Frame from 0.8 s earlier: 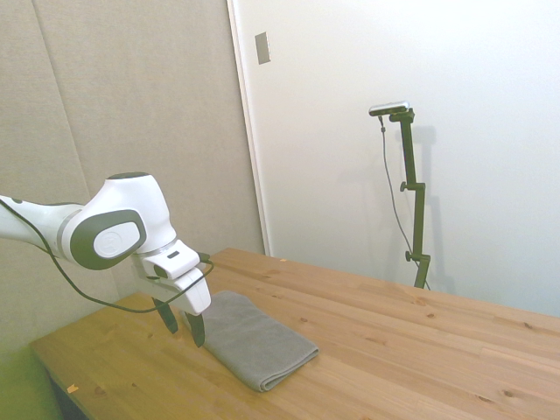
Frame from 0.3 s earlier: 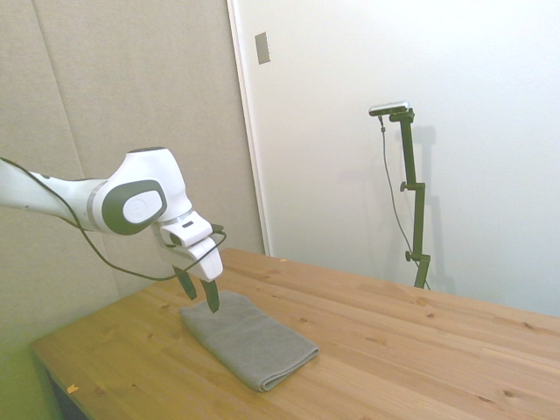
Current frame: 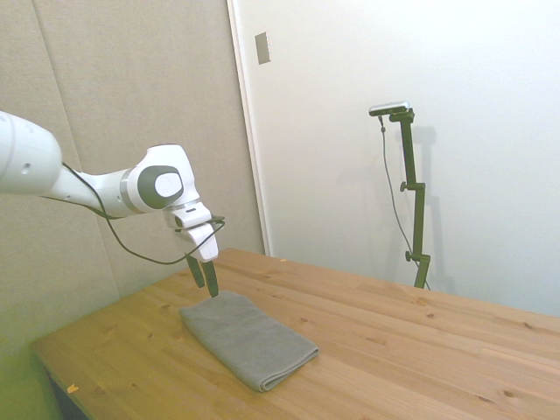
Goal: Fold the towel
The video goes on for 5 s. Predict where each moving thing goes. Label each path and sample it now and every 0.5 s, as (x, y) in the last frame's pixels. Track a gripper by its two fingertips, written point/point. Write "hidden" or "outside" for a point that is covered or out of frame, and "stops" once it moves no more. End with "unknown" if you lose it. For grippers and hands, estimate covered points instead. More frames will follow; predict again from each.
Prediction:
gray towel: (248, 339) (248, 339) (248, 339) (248, 339) (248, 339) (248, 339) (248, 339) (246, 336) (234, 333) (246, 332) (255, 336)
gripper: (215, 294)/(203, 285) (217, 291)/(208, 292) (212, 285)/(205, 290) (206, 294)/(199, 300) (214, 299)/(207, 305) (217, 302)/(210, 309) (215, 306)/(210, 310) (209, 303)/(207, 304) (195, 295)/(195, 295) (221, 296)/(221, 296) (260, 321)/(260, 321)

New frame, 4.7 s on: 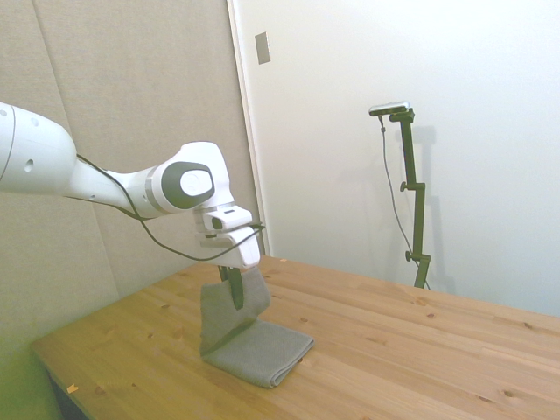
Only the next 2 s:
gray towel: (250, 332) (258, 339) (265, 346) stops
gripper: (239, 305)/(239, 305) (265, 323)/(265, 323) (273, 328)/(272, 327) (278, 331)/(264, 330) (240, 328)/(198, 331)

